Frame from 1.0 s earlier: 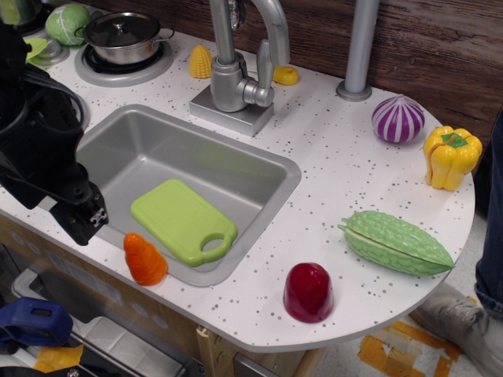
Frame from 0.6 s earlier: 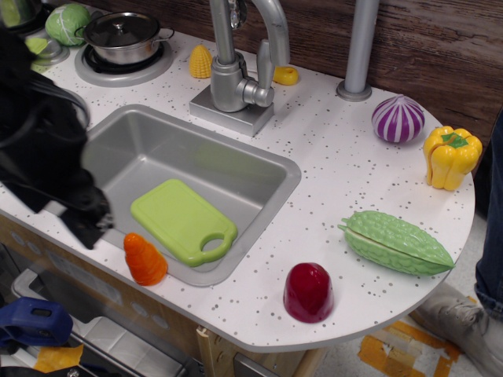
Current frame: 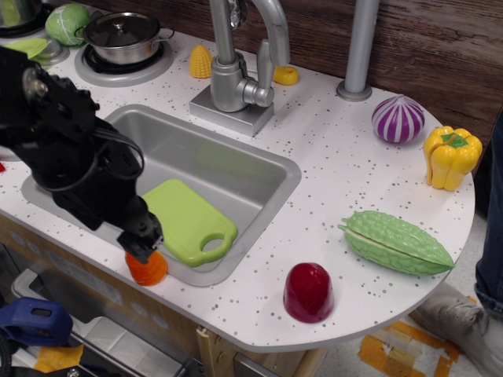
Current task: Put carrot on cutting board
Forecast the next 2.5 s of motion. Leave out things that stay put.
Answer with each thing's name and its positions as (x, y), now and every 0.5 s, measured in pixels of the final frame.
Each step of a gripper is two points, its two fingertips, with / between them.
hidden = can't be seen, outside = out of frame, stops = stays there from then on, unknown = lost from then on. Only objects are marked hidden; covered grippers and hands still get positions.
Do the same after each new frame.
orange toy carrot: (145, 261) (145, 261) (145, 261) (144, 261) (143, 181) (158, 180)
black robot gripper: (148, 260)/(96, 228) (160, 267)/(112, 237) (163, 269)/(119, 243) (158, 269)/(130, 250) (156, 188)/(130, 170) (168, 188)/(147, 172)

